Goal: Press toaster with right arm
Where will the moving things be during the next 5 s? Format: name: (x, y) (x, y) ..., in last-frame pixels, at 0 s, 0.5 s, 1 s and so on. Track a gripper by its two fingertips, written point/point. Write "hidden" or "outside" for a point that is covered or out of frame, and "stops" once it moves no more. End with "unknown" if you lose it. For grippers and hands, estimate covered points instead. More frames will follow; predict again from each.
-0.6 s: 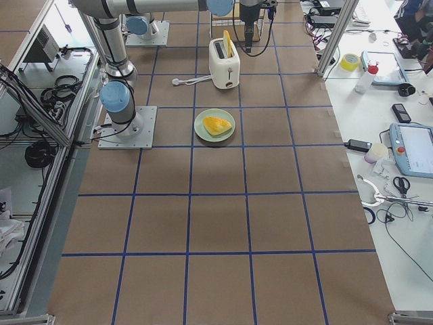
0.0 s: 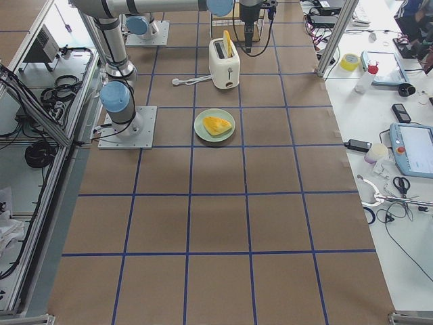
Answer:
robot gripper: (248, 52)/(250, 52) (247, 52)/(249, 52) (247, 52)/(249, 52) (247, 52)/(249, 52) (244, 52)/(246, 52) (241, 53)/(243, 53) (237, 58)/(239, 58) (233, 64)/(235, 64) (229, 69)/(231, 69) (229, 71)/(231, 71) (229, 73)/(231, 73)

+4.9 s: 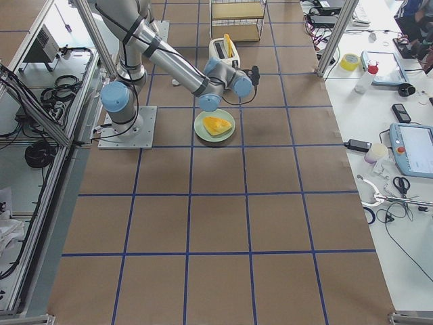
robot gripper: (229, 72)/(231, 72) (229, 74)/(231, 74) (229, 75)/(231, 75) (231, 77)/(233, 77) (237, 81)/(239, 81) (242, 83)/(245, 83) (244, 74)/(246, 74) (245, 65)/(247, 65) (247, 56)/(249, 56) (250, 53)/(252, 53) (247, 52)/(249, 52)

